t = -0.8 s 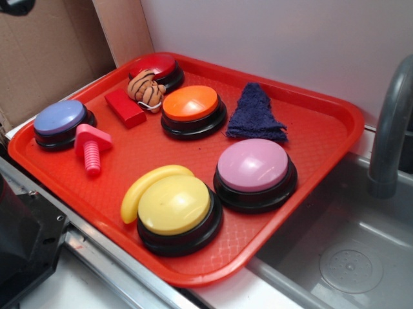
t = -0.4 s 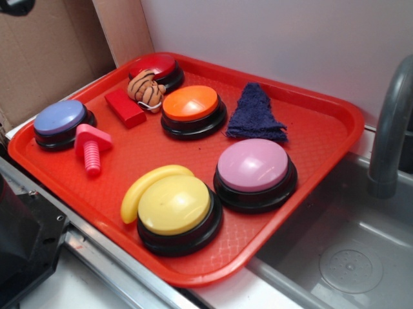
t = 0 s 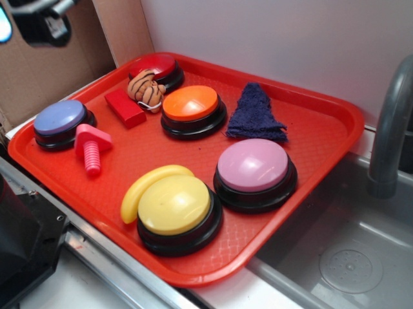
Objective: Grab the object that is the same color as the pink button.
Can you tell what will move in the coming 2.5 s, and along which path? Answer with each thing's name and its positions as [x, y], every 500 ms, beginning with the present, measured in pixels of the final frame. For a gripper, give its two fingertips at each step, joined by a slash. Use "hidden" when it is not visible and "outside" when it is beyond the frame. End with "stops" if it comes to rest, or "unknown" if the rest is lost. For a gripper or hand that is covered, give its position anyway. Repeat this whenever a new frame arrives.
pink plastic toy screw: [92, 147] [92, 147] [92, 147] [92, 146] [85, 124] [76, 96]
robot's right gripper: outside/[47, 34] [32, 98]/[84, 89] [56, 145]/[105, 135] [73, 152]/[117, 143] [86, 144]/[111, 139] [78, 104]/[102, 103]

